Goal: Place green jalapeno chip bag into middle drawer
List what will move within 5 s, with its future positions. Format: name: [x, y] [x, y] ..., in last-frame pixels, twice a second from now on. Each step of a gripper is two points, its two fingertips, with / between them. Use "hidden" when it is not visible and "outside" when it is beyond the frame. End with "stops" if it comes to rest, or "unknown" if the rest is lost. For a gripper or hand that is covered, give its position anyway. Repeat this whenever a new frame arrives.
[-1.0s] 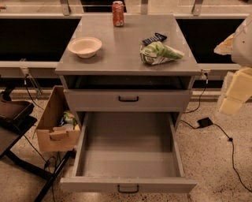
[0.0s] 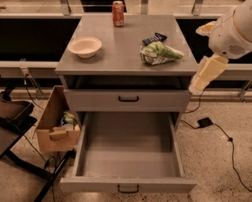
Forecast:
green jalapeno chip bag: [159, 53] [159, 53] [159, 53] [159, 53] [159, 53] [159, 53] [158, 51] [157, 50] [157, 49] [170, 35] [196, 15]
robot gripper: [193, 92]/[196, 31] [178, 67]/[183, 14] [172, 63]/[177, 13] [169, 63]/[174, 16] [165, 64]/[170, 20] [162, 63]/[167, 26] [161, 57]/[164, 33] [160, 52]/[161, 39] [160, 49]/[160, 41] [173, 34]/[173, 26] [198, 15]/[198, 6]

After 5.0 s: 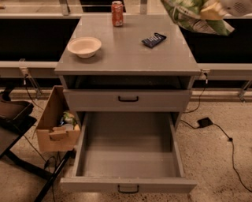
green jalapeno chip bag: [196, 15] [193, 55] [190, 95] [180, 106] [170, 117] [158, 129] [147, 136] [142, 146] [140, 150] [136, 154] [132, 159]
robot gripper: [198, 15]/[198, 6] [197, 56]/[198, 47] [197, 97]/[198, 88] [185, 108]/[186, 100] [174, 119]/[174, 112] [161, 131]/[162, 125] [150, 138]/[152, 133] [144, 148]/[145, 143] [141, 151]/[143, 146] [138, 155]/[147, 142] [135, 159]/[152, 138]

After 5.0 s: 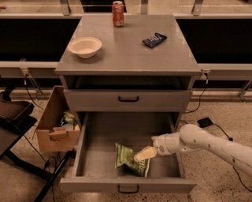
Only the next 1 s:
robot gripper: [135, 159]/[152, 138] [145, 166]/[161, 140] [155, 174]/[171, 142]

